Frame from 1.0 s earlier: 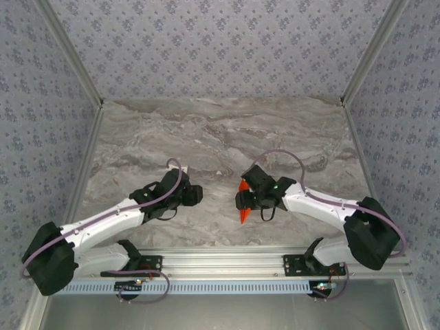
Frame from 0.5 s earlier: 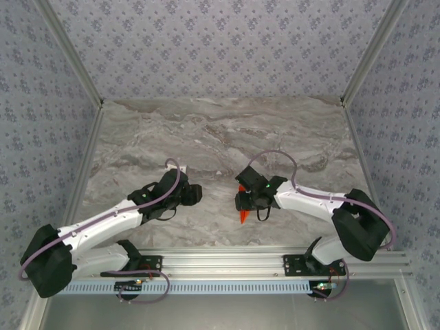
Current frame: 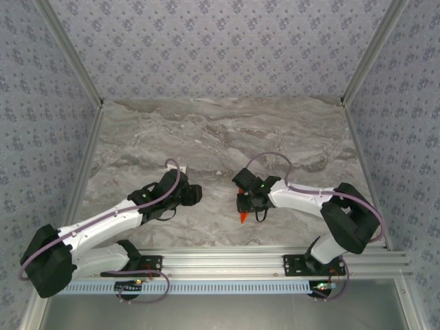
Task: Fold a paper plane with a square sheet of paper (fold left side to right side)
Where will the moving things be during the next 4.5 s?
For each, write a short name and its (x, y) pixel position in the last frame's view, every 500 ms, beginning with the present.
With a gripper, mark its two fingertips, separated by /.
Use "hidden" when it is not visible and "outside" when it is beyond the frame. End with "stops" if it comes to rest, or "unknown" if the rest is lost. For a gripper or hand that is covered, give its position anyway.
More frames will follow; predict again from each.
orange paper plane: (245, 199) (248, 177) (249, 156) stops
robot's left gripper: (184, 190)/(198, 190) (181, 191)/(198, 191) (182, 192)/(203, 195) (179, 190)/(200, 194) (160, 181)/(181, 179) (126, 169)/(151, 161) (112, 180)/(137, 174) (126, 165)/(150, 164) (122, 159)/(145, 156) (125, 159)/(148, 157)
robot's right gripper: (242, 207)/(250, 206) (248, 189)/(249, 189) (248, 159)/(249, 159) (246, 163)/(251, 163) (251, 152)/(268, 150) (294, 161)/(320, 166) (300, 170)/(324, 174) (293, 159)/(316, 161) stops

